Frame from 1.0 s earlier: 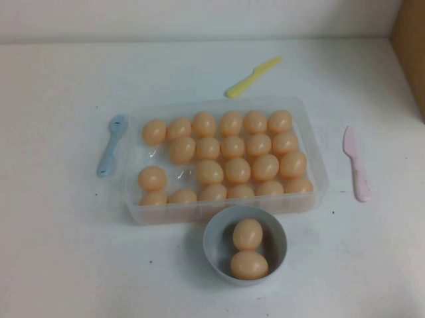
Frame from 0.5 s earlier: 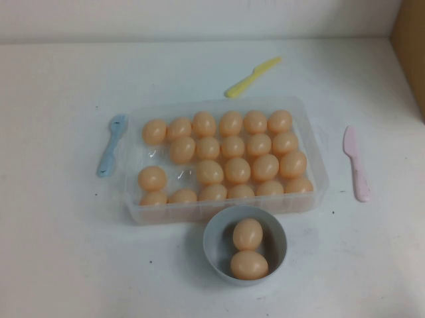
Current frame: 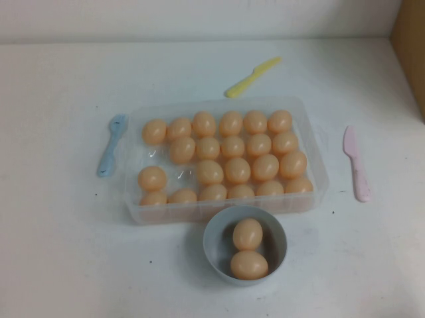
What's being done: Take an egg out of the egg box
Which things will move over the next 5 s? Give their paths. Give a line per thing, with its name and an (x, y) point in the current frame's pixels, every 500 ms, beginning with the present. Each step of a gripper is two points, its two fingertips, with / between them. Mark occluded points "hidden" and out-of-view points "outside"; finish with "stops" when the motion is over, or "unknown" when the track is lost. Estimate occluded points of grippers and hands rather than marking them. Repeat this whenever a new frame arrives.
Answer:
robot's left gripper: outside outside outside (18, 287)/(18, 287) (26, 262)/(26, 262) (72, 188)/(72, 188) (147, 144)/(152, 148) (147, 149)/(170, 167) (142, 143)/(164, 162) (140, 155)/(161, 172) (142, 167)/(161, 184)

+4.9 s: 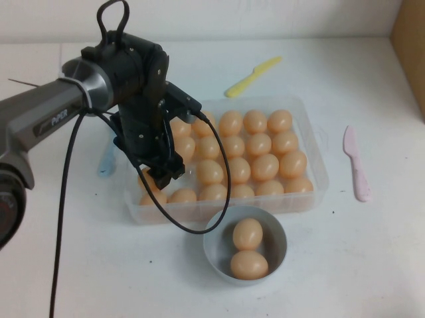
brown egg: (152, 179) (151, 180) (159, 156) (200, 183) (228, 220) (231, 233) (230, 235) stops
brown egg: (248, 235) (248, 235) (248, 235) (248, 235) hidden hidden hidden (259, 237) stops
robot's left gripper: (141, 165)/(161, 182) (145, 173)/(164, 190) (149, 166)/(163, 179) (207, 148)/(222, 166) (223, 219)/(237, 239) (232, 220)/(248, 245) (220, 185)/(233, 206) (198, 181)/(198, 181) (71, 233)/(71, 233) outside outside

